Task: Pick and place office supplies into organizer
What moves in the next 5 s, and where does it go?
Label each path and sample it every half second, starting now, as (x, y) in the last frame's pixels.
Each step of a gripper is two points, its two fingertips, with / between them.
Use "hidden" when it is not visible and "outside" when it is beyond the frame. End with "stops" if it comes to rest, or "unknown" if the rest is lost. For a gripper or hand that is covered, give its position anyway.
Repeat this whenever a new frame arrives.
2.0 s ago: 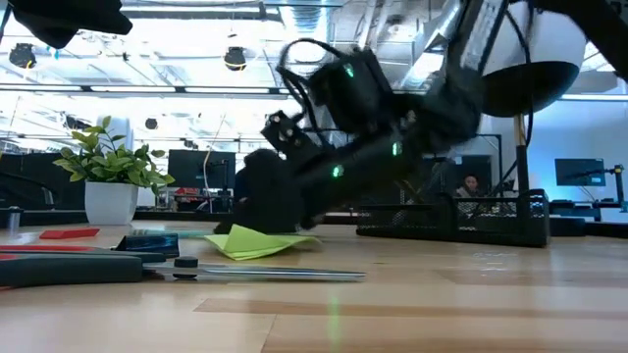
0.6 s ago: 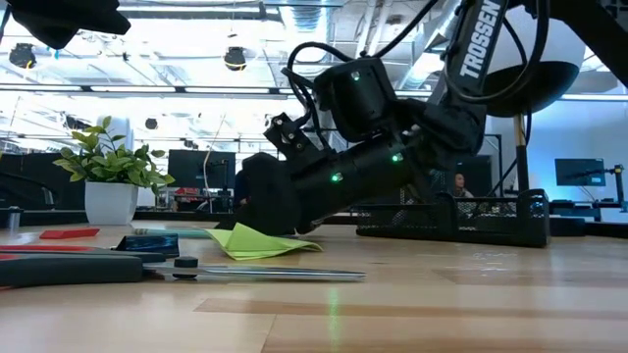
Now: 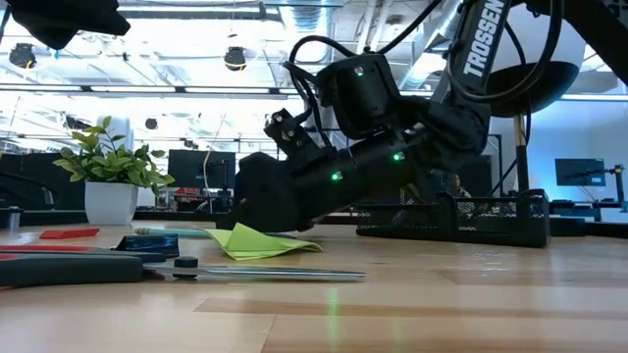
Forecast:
teal pen: (215, 233) (210, 233) (205, 233) (207, 233) (223, 224) (250, 215) (262, 222) (274, 230) (276, 231) (274, 231) (262, 233)
yellow-green sticky note: (258, 242) (251, 245) (243, 247) (251, 244) (276, 226) (308, 210) (321, 224) (333, 238) stops
robot's left gripper: (127, 27)/(115, 9) (127, 27)/(115, 9) (123, 29)/(109, 10) (123, 28)/(109, 9) (122, 29)/(108, 10) (117, 31)/(102, 11) (118, 30)/(103, 9) (116, 26)/(100, 4) (100, 24)/(80, 0) (94, 23)/outside (93, 23)/outside
robot's right gripper: (216, 227)/(216, 227) (215, 241)/(224, 240) (216, 263)/(227, 260) (217, 264)/(218, 264) (224, 218)/(225, 218) (280, 167)/(280, 167) (311, 142)/(312, 142) (277, 230)/(292, 226) (257, 256)/(271, 254) (240, 257)/(254, 260) (229, 264)/(244, 265)

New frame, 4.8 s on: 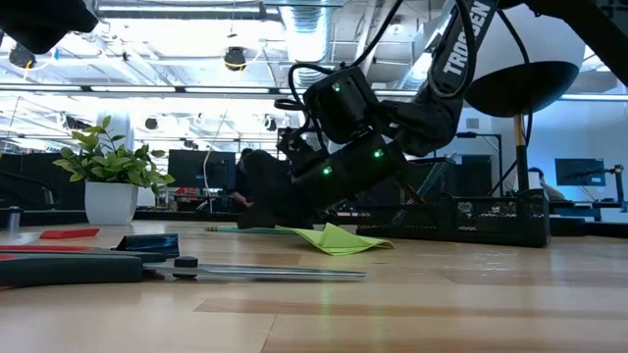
teal pen: (272, 231) (248, 234) (238, 235) (239, 236) (272, 202) (326, 146) (380, 89) (438, 105) (465, 127) (447, 148) (436, 158)
robot's left gripper: (93, 23)/outside (93, 23)/outside (93, 23)/outside (89, 25)/outside (89, 24)/outside (89, 24)/outside (66, 14)/outside stops
robot's right gripper: (235, 257)/(249, 260) (223, 268)/(238, 265) (226, 269)/(237, 265) (209, 270)/(222, 266) (212, 269)/(218, 268) (211, 228)/(217, 227) (325, 101)/(329, 101) (422, 122)/(425, 121) (436, 167)/(438, 166) (419, 174)/(421, 172) (413, 168)/(416, 167)

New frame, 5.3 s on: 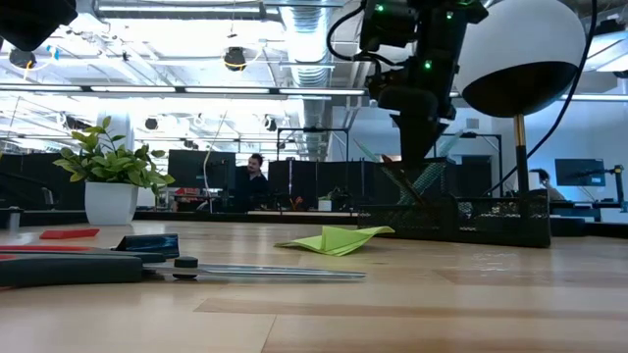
teal pen: (430, 168) (421, 169) (413, 170) stops
yellow-green sticky note: (337, 240) (337, 240) (337, 240) (337, 240) (337, 240) (337, 241) (342, 243) (418, 193) (460, 138) (456, 127) (477, 156)
black mesh desk organizer: (449, 210) (439, 209) (430, 209) stops
robot's left gripper: (70, 14)/outside (70, 20)/outside (66, 20)/outside (71, 12)/outside (72, 13)/outside (71, 13)/outside (71, 14)/outside (62, 15)/outside (60, 15)/outside (40, 12)/outside (51, 5)/outside
robot's right gripper: (405, 162)/(411, 161) (376, 124)/(386, 126) (341, 37)/(348, 51) (379, 181)/(372, 174) (337, 205)/(334, 197) (324, 221)/(320, 212) (327, 236)/(324, 230) (401, 189)/(400, 189) (434, 132)/(434, 132) (439, 89)/(439, 89) (471, 152)/(471, 152)

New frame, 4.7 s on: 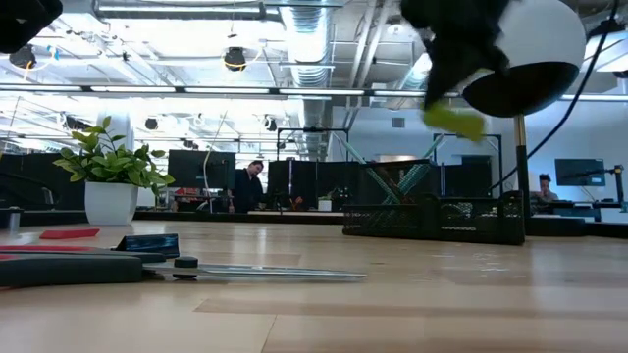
yellow-green sticky note: (454, 123) (492, 178) (476, 205) (464, 227) stops
robot's left gripper: (34, 7)/outside (52, 5)/outside (51, 8)/outside (52, 8)/outside (33, 29)/outside outside outside outside outside outside outside
robot's right gripper: (424, 102)/(424, 102) (462, 163)/(462, 163) (439, 176)/(444, 175) (414, 137)/(423, 138) outside (348, 42)/(357, 52) (344, 50)/(353, 59) stops

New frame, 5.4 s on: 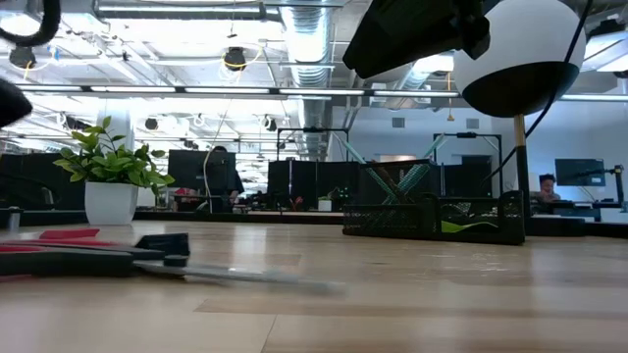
teal pen: (413, 170) (413, 170) (413, 170) (413, 170) (413, 170) (413, 170) (413, 170) (412, 170) (406, 173) (400, 175) (398, 175)
red and gray scissors: (124, 265) (106, 268) (93, 272) (100, 267) (121, 252) (160, 221) (272, 127) (362, 58) (366, 91) (370, 124) (377, 143)
black binder clip: (161, 246) (182, 245) (191, 245) stops
robot's left gripper: outside (3, 242)/outside (42, 223)/(5, 237) (47, 246)/(3, 266) (29, 277)/outside (65, 179)/(61, 180) (255, 10)/(254, 10) (333, 67)/(333, 68) (334, 126)/(333, 127) (339, 133)/(337, 136) (348, 125)/(347, 126)
robot's right gripper: (343, 54)/(353, 62) (343, 53)/(353, 62) (343, 53)/(353, 62) (343, 53)/(353, 62) (343, 53)/(352, 62) (353, 33)/(362, 44) outside outside outside outside outside

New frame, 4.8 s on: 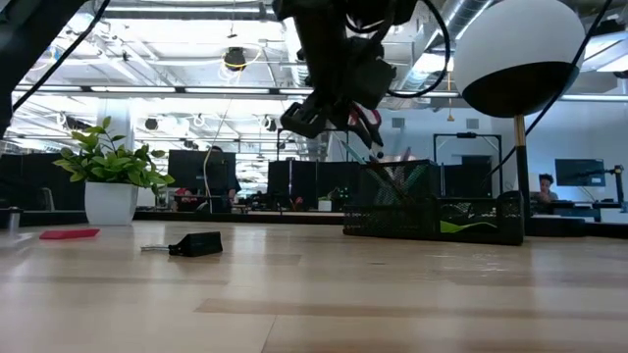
red and gray scissors: (373, 143) (387, 141) (383, 148) (374, 174) stops
robot's left gripper: (342, 122)/(340, 125) (359, 121)/(356, 125) (354, 114)/(351, 120) (355, 103)/(352, 113) (314, 71)/(314, 76) (286, 36)/(288, 36) (278, 124)/(279, 124) (308, 59)/(308, 57) (301, 111)/(301, 110) (305, 139)/(306, 138) (305, 137)/(306, 136)

